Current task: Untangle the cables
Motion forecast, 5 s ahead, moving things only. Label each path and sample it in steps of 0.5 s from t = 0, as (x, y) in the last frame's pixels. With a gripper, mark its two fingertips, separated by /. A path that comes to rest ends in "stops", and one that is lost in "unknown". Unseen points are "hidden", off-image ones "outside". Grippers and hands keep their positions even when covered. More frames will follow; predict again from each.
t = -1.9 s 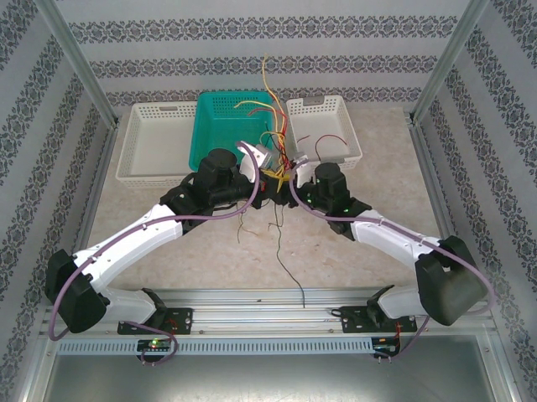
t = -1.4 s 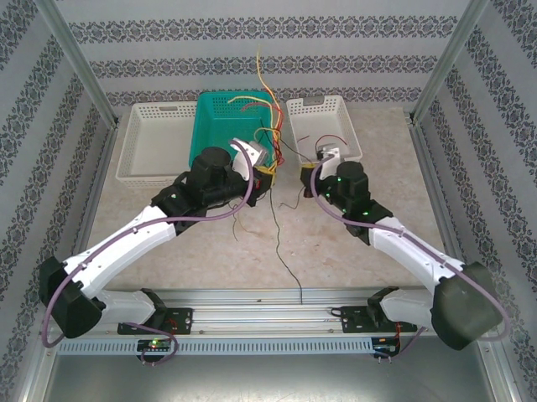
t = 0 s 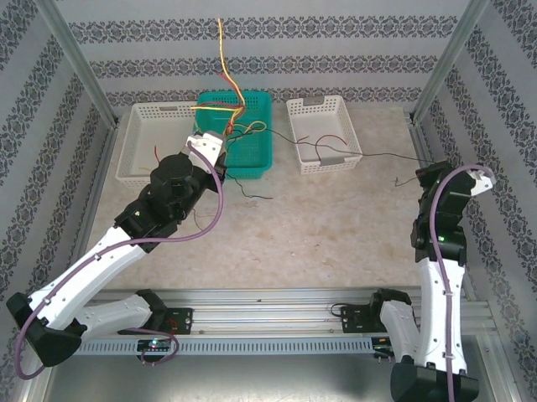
tangled multicolored cable bundle: (223, 130) (209, 127) (198, 124) (195, 122) (198, 122) (198, 123) (198, 123) stops
thin black cable: (352, 153) (359, 161) (387, 180) (396, 182) (328, 129) (296, 113) (280, 115) (266, 124) (252, 133) (245, 141) (243, 148)
thin black cable: (237, 177) (229, 176) (223, 176) (223, 176) (225, 176) (226, 175) (227, 174) (227, 174) (227, 174) (228, 174) (231, 173)
red cable: (221, 121) (206, 117) (195, 113) (193, 112) (196, 112) (197, 113) (197, 114) stops
robot's left gripper: (219, 147)/(220, 147) (206, 140)/(207, 140) (194, 136)/(194, 136) (198, 136)/(199, 137) (201, 137)/(202, 137) (204, 139)/(204, 140) (204, 138)/(205, 139) (203, 138)/(204, 138) (205, 139)/(206, 139) (208, 140)/(209, 140) (211, 141)/(212, 141)
robot's right gripper: (443, 164)/(443, 164) (449, 170)/(449, 171) (475, 183)/(476, 183) (435, 134)/(435, 134) (350, 84)/(350, 84) (290, 36)/(290, 36) (261, 48)/(261, 48) (236, 68)/(236, 68) (229, 99)/(229, 99) (230, 114)/(239, 115) (233, 125)/(247, 127)

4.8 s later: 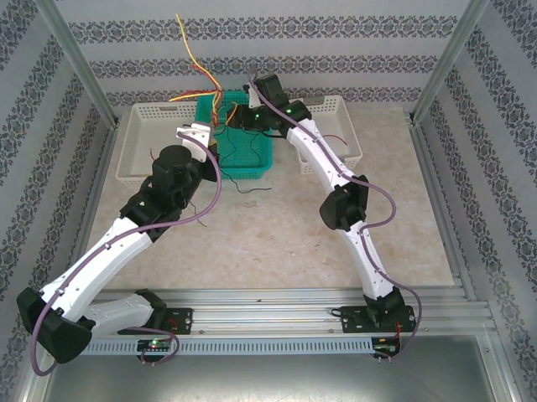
tangled multicolored cable bundle: (201, 124) (204, 125) (204, 125) (219, 130) (233, 135) (245, 148) (248, 160) (247, 164) (245, 165) (243, 170) (234, 174)
thin black cable: (230, 173) (232, 173) (232, 173) (247, 174) (262, 175) (271, 179) (273, 181) (271, 184) (272, 188) (286, 189) (333, 180)
red cable: (201, 114) (203, 114) (203, 114) (220, 121) (237, 129) (250, 142) (254, 153) (253, 156) (250, 158) (250, 164) (241, 172)
robot's left gripper: (210, 140)/(211, 140) (212, 141)/(213, 141) (213, 141)/(213, 141) (213, 141)/(213, 141) (236, 149)/(237, 149) (265, 163)/(265, 164) (268, 177)/(269, 177) (267, 180)/(267, 180) (265, 179)/(266, 179) (261, 190)/(261, 190) (252, 205)/(252, 205)
robot's right gripper: (231, 120)/(243, 122) (238, 132)/(253, 131) (246, 114)/(263, 109) (244, 105)/(263, 101) (278, 103)/(296, 106) (291, 169)/(304, 167) (273, 195)/(282, 189) (266, 203)/(273, 197) (271, 206)/(271, 206) (313, 180)/(313, 180) (359, 171)/(359, 171)

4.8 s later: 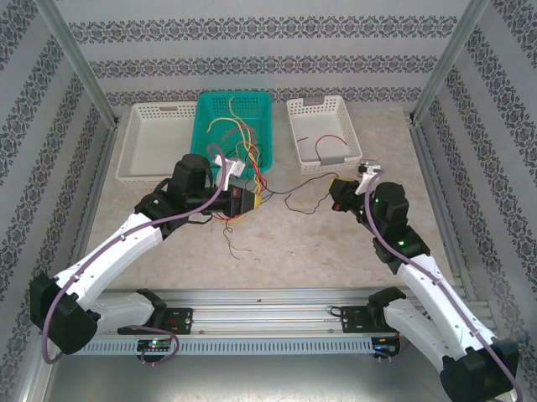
tangled multicolored cable bundle: (243, 175) (222, 173) (201, 171) (197, 170) (197, 169) (201, 169) (220, 175) (248, 180) (250, 185) (251, 186) (260, 200)
thin black cable: (304, 191) (377, 163) (291, 105) (263, 109) (250, 129) (248, 140) stops
red cable: (250, 172) (228, 172) (207, 171) (203, 171) (203, 170) (207, 171) (226, 175) (253, 178) (258, 183) (258, 184) (269, 188)
robot's left gripper: (259, 199)/(259, 199) (237, 198)/(238, 198) (215, 195)/(215, 195) (215, 194)/(215, 194) (214, 194)/(215, 194) (217, 196)/(218, 196) (231, 202)/(231, 202) (261, 205)/(261, 205) (268, 207)/(268, 207) (269, 209)/(270, 209) (263, 211)/(274, 215)
robot's right gripper: (332, 178)/(332, 178) (373, 163)/(373, 163) (303, 106)/(303, 106) (236, 77)/(236, 77) (232, 112)/(232, 112) (235, 125)/(244, 124) (257, 125)/(268, 123) (267, 198)/(275, 193) (268, 197)/(273, 194) (274, 194)/(274, 194) (280, 193)/(280, 193)

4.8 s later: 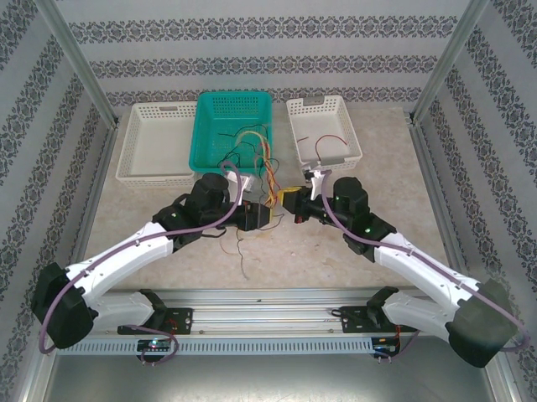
tangled multicolored cable bundle: (259, 198) (262, 204) (265, 207) (267, 207) (266, 209) (241, 205) (219, 201) (222, 200) (224, 195) (223, 198) (222, 200)
red cable: (268, 184) (271, 193) (274, 198) (275, 200) (274, 202) (302, 190) (335, 182) (342, 189) stops
robot's left gripper: (265, 211)/(273, 214) (263, 206)/(276, 210) (263, 195)/(269, 196) (265, 201)/(276, 203) (271, 202)/(275, 202) (247, 191)/(247, 191) (222, 192)/(222, 192) (229, 194)/(230, 194) stops
robot's right gripper: (279, 193)/(279, 193) (278, 199)/(278, 199) (279, 207)/(279, 207) (280, 206)/(280, 206) (279, 207)/(279, 207) (311, 189)/(311, 189) (361, 166)/(361, 166) (331, 159)/(342, 163) (328, 185)/(341, 190) (332, 182)/(343, 190) (337, 173)/(344, 178)

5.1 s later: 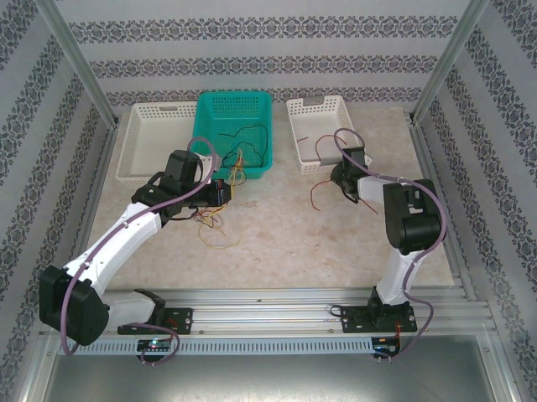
tangled multicolored cable bundle: (222, 200) (223, 201) (223, 202) (225, 203) (227, 204) (230, 206) (246, 213) (236, 211) (223, 207) (214, 205) (212, 203)
red cable: (341, 191) (347, 188) (354, 185) (348, 176) (332, 161) (317, 147) (304, 152) stops
robot's left gripper: (231, 192)/(231, 192) (231, 193)/(231, 193) (231, 194)/(231, 194) (233, 195)/(233, 195) (236, 197)/(237, 197) (239, 199)/(239, 199) (260, 207)/(260, 207) (248, 205)/(248, 205) (228, 204)/(228, 204) (225, 202)/(225, 202) (224, 201)/(224, 201)
robot's right gripper: (339, 173)/(344, 177) (343, 174)/(343, 174) (348, 174)/(348, 174) (327, 114)/(327, 114) (309, 118)/(309, 118) (308, 122)/(316, 127) (291, 154)/(301, 156) (294, 163)/(305, 167) (272, 181)/(284, 182) (272, 176)/(282, 175) (274, 175)/(279, 175)

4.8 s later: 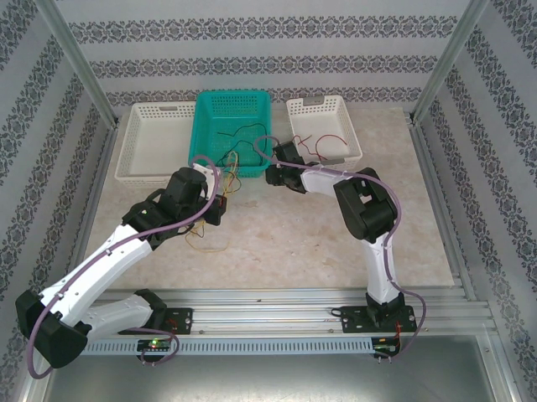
tangled multicolored cable bundle: (212, 203) (212, 203) (213, 203) (214, 204) (215, 205) (216, 207) (244, 209) (265, 212) (273, 215) (275, 218) (282, 220)
red cable: (301, 153) (308, 152) (310, 147) (318, 140) stops
robot's left gripper: (224, 201)/(224, 201) (224, 201)/(224, 201) (224, 201)/(224, 201) (225, 202)/(225, 202) (226, 203)/(227, 204) (228, 204)/(228, 204) (257, 206)/(257, 206) (284, 201)/(284, 201) (292, 204)/(292, 204) (293, 211)/(293, 211) (290, 213)/(292, 213)
robot's right gripper: (271, 175)/(279, 174) (278, 175)/(278, 175) (280, 160)/(280, 160) (300, 131)/(300, 131) (298, 135)/(298, 135) (301, 128)/(309, 134) (303, 139)/(312, 143) (297, 203)/(306, 204) (297, 195)/(305, 196) (298, 192)/(305, 193) (303, 190)/(303, 190)

